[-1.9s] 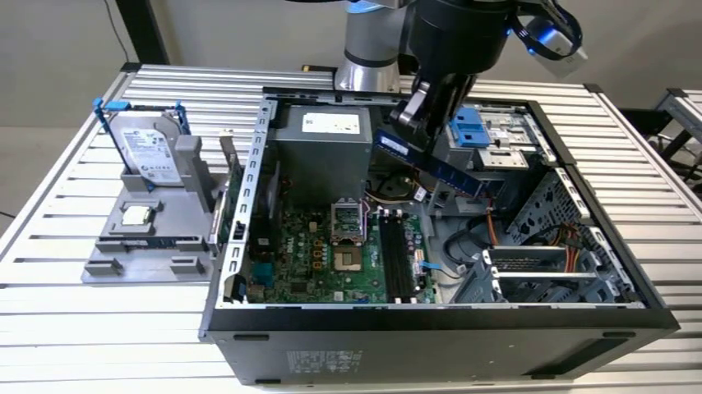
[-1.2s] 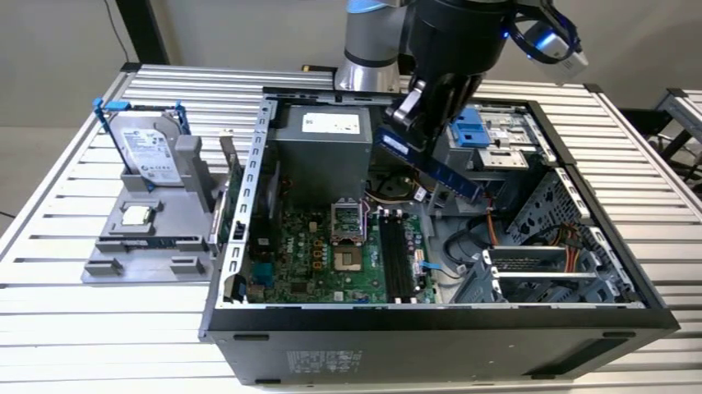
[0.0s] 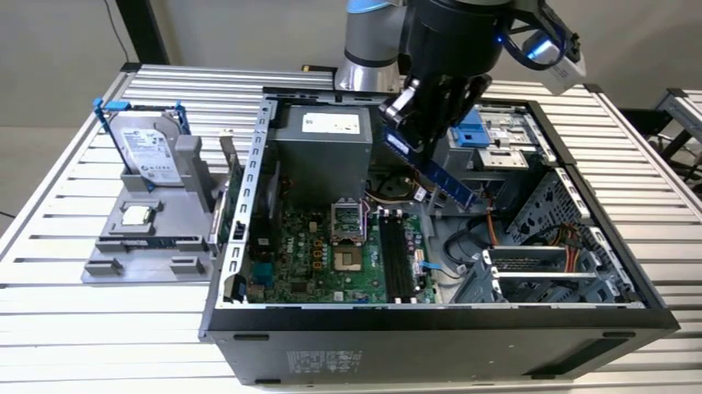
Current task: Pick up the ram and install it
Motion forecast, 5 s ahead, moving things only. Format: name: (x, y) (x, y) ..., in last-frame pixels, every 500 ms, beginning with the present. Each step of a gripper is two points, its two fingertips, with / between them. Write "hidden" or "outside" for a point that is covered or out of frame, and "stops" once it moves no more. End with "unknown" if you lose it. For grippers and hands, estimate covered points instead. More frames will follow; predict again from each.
blue RAM stick: (429, 169) (428, 169) (427, 170) (427, 171) (426, 172) (425, 173) (424, 174) (423, 176) (421, 178) stops
gripper: (419, 161)/(419, 161) (419, 162)/(419, 162) (419, 163)/(419, 163) (419, 164)/(419, 164) (418, 165)/(418, 165) (418, 167)/(418, 167) (417, 169)/(417, 169) (417, 171)/(417, 171) (417, 174)/(417, 174) stops

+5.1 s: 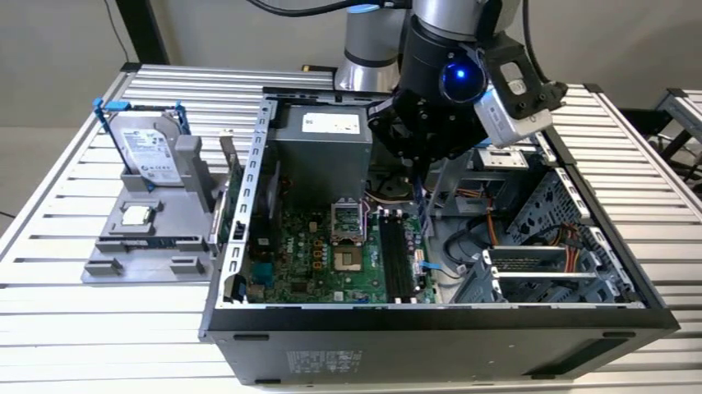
blue RAM stick: (418, 182) (419, 185) (422, 191) (426, 199) (426, 205) (426, 209) (425, 213) (424, 216) (423, 219) (422, 221) (421, 224)
gripper: (416, 179)/(416, 179) (417, 180)/(417, 180) (423, 185)/(423, 185) (424, 190)/(424, 190) (424, 194)/(424, 194) (426, 198)/(426, 198) (424, 201)/(424, 201) (423, 204)/(423, 204) (422, 206)/(422, 206) (421, 208)/(421, 208) (420, 212)/(420, 212)

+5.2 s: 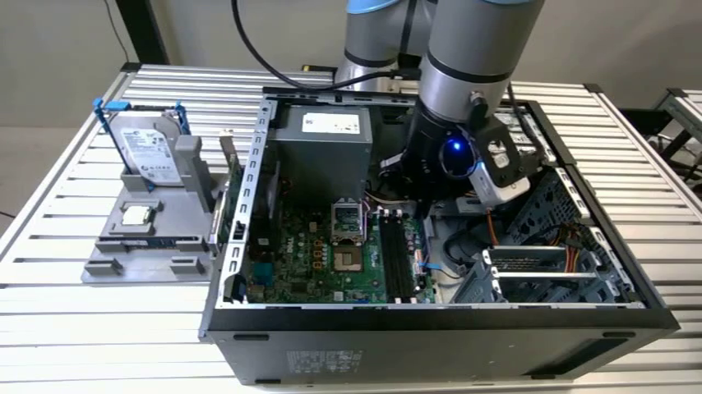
blue RAM stick: (420, 225) (419, 230) (417, 234) (416, 238) (415, 241) (413, 244) (412, 246) stops
gripper: (419, 214)/(419, 214) (418, 219)/(418, 219) (417, 224)/(417, 224) (417, 229)/(417, 229) (415, 232)/(415, 232) (414, 234)/(414, 234) (412, 236)/(412, 236) stops

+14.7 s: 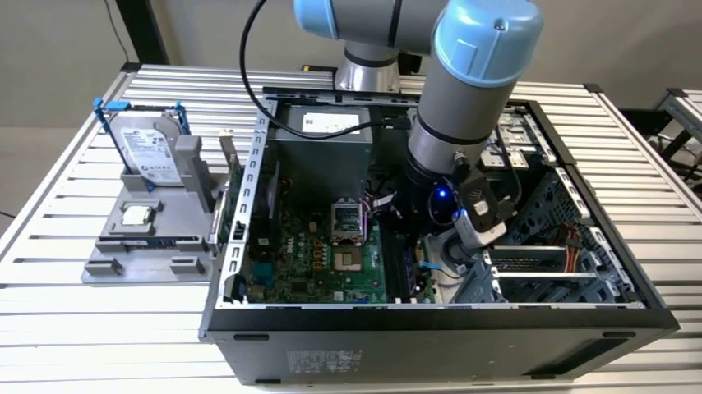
gripper: (408, 246)/(408, 246) (408, 246)/(408, 246) (438, 241)/(380, 240) (440, 236)/(381, 235) (445, 226)/(384, 226) (445, 225)/(384, 224) (413, 230)/(413, 230) stops

